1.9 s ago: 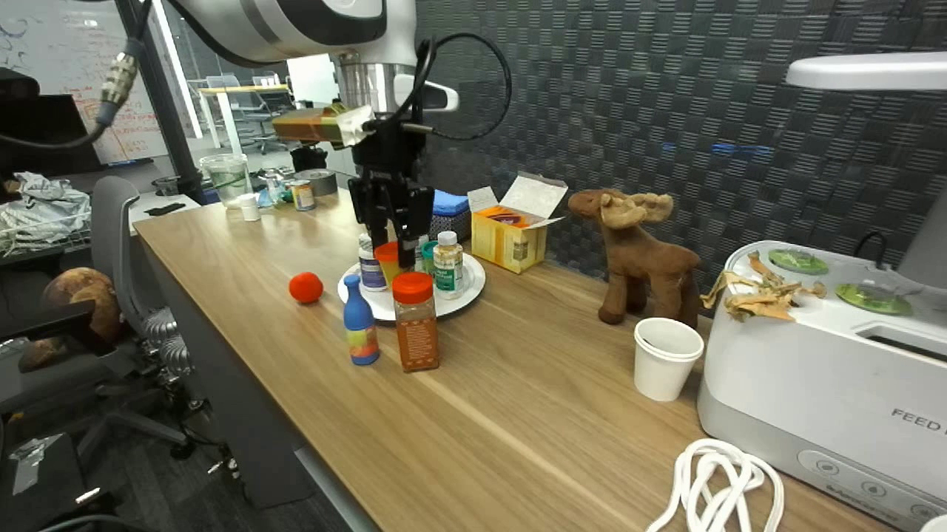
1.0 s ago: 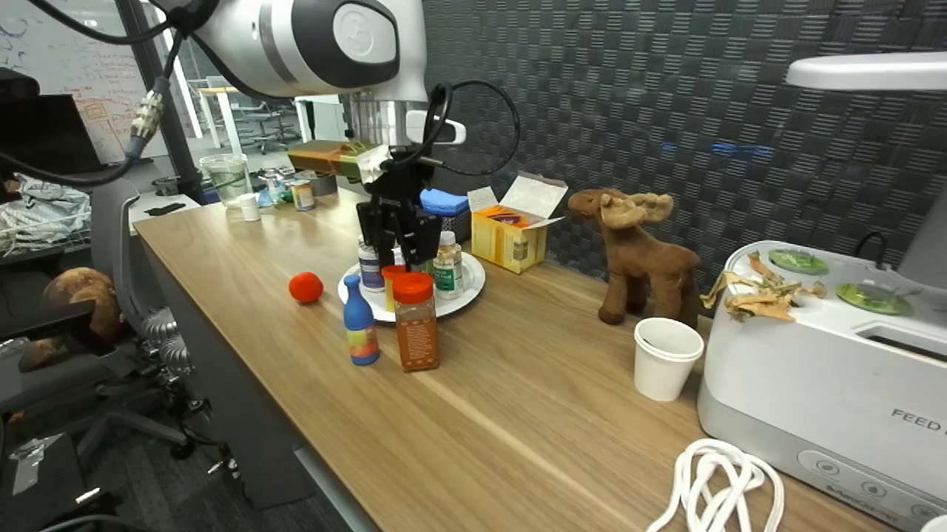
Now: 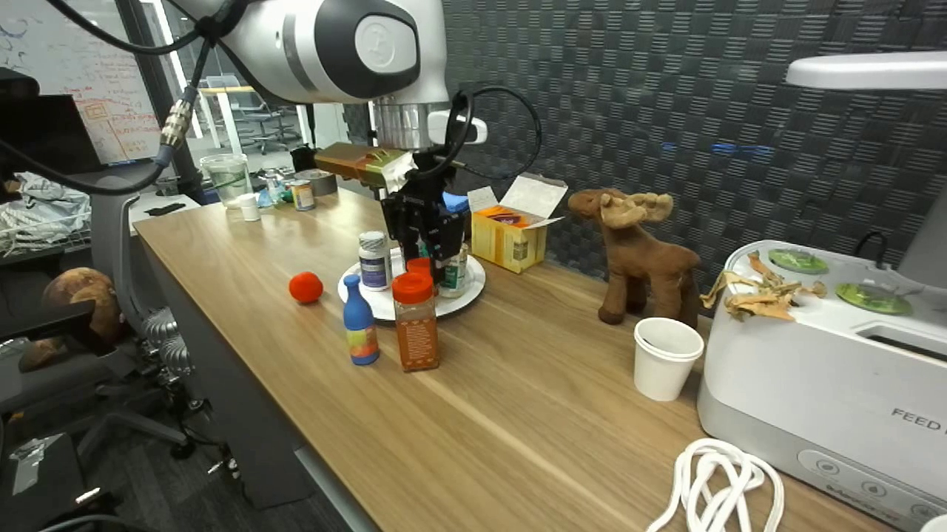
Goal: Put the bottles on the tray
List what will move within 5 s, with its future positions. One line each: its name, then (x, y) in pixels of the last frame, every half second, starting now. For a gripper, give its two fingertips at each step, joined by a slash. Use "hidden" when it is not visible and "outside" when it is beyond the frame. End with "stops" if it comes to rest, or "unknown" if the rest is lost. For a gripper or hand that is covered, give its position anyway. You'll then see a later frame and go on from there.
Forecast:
spice jar with red lid: (416, 322) (416, 322) (416, 322) (416, 322) (416, 322) (416, 322) (416, 320) (416, 316) (420, 285) (423, 228) (402, 233)
gripper: (438, 282)/(415, 272) (436, 287)/(409, 275) (443, 254)/(400, 240) (431, 206)/(394, 191) (408, 254)/(383, 229) (414, 302)/(393, 270) (419, 311)/(397, 276) (410, 309)/(399, 289) (422, 277)/(410, 261) (417, 195)/(400, 190) (392, 184)/(373, 181)

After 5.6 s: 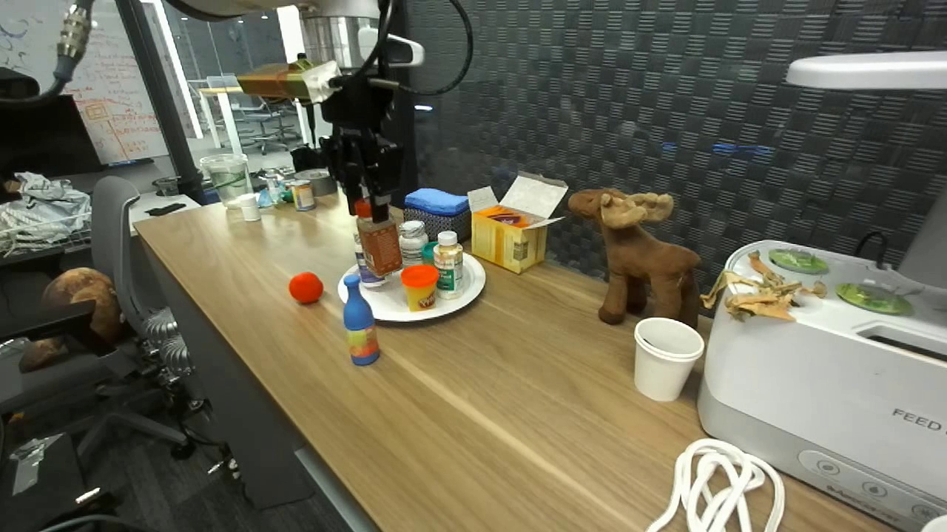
spice jar with red lid: (377, 238) (376, 250) (380, 262) (397, 259) (411, 255) stops
gripper: (381, 221)/(360, 215) (381, 236)/(359, 230) (385, 246)/(362, 239) (405, 247)/(381, 240) (420, 243)/(397, 236) (425, 240)/(402, 233) (432, 237)/(395, 227) (441, 225)/(394, 214) (420, 257)/(377, 237) (382, 284)/(347, 258) (373, 304)/(348, 278)

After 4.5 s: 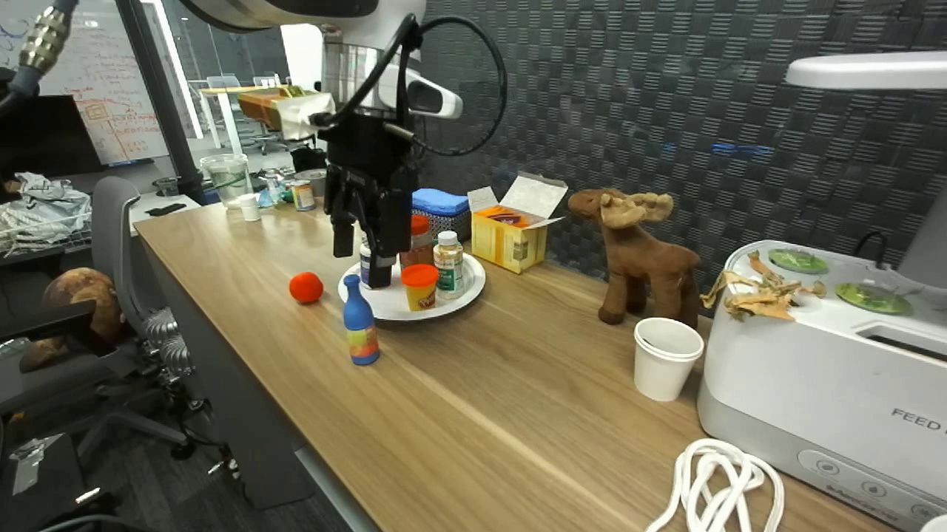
blue toy bottle: (360, 324) (360, 324) (360, 324) (360, 325) (361, 325) (361, 325) (361, 325) (361, 325) (368, 305) (381, 262) (379, 250)
gripper: (379, 286)/(345, 259) (373, 305)/(349, 279) (372, 301)/(365, 293) (371, 283)/(371, 282) (373, 275)/(361, 263) (366, 280)/(341, 254) (357, 294)/(334, 267) (347, 296)/(339, 285) (350, 286)/(345, 281) (363, 222)/(357, 219) (363, 222)/(356, 220)

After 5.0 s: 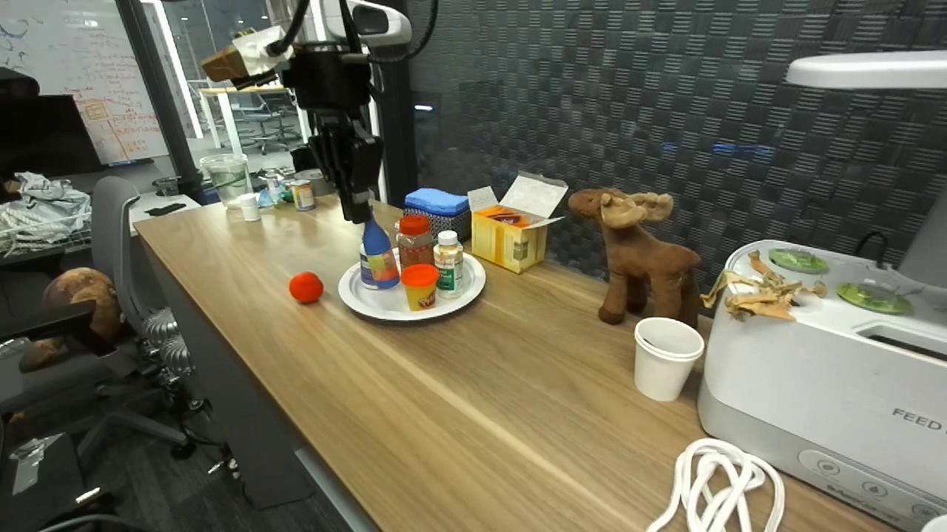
blue toy bottle: (379, 250) (375, 257) (384, 272) (389, 276) stops
gripper: (363, 222)/(356, 220) (365, 232)/(357, 229) (373, 244)/(365, 240) (389, 249)/(381, 246) (398, 246)/(390, 243) (400, 246)/(392, 243) (392, 246)/(383, 243) (370, 262)/(364, 260) (371, 277)/(346, 266) (371, 242)/(328, 227) (323, 188)/(281, 181)

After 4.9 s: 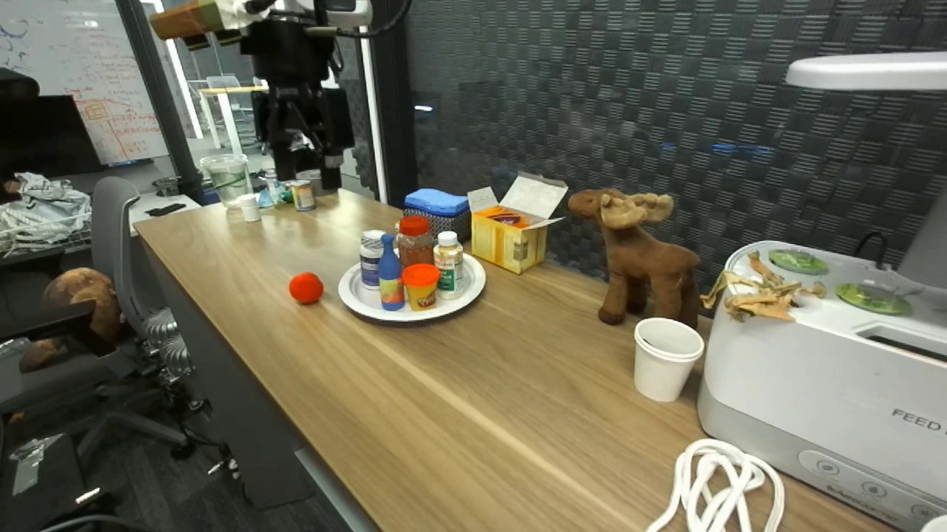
gripper: (332, 188)/(289, 181) (247, 226)/(197, 219) (237, 237)/(186, 229) (231, 246)/(195, 238) (246, 259)/(232, 243) (282, 272)/(274, 249) (276, 298)/(272, 268) (287, 301)/(282, 272) (285, 296)/(282, 283) stops

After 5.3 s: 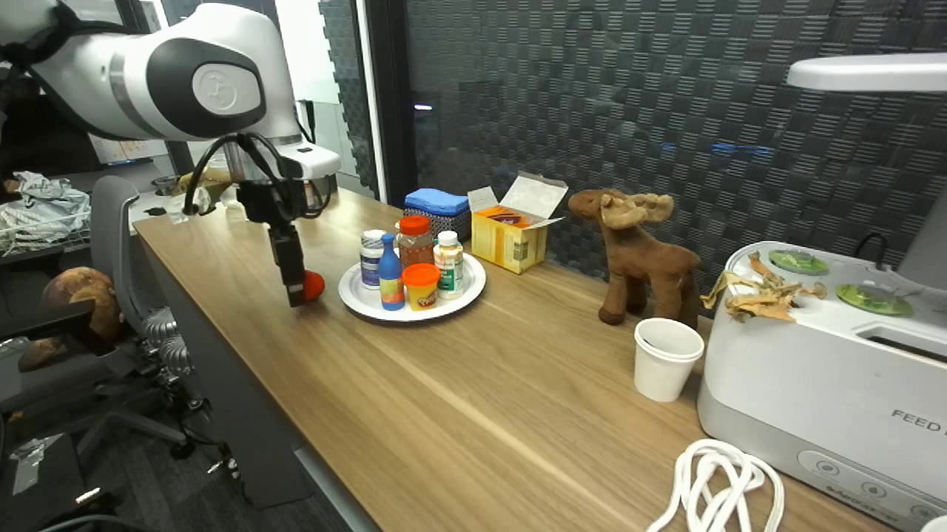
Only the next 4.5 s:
red toy tomato: (308, 287) (307, 288) (296, 279) (303, 261) (326, 272) (333, 276) (336, 273) (343, 266) (353, 265) (361, 266)
gripper: (299, 303)/(291, 279) (319, 307)/(310, 287) (304, 298)/(299, 286) (308, 274)/(305, 263) (336, 292)/(333, 281) (343, 292)/(339, 282) (344, 288)/(341, 278) (351, 282)/(348, 273) (363, 279)/(359, 270) (369, 282)/(366, 272)

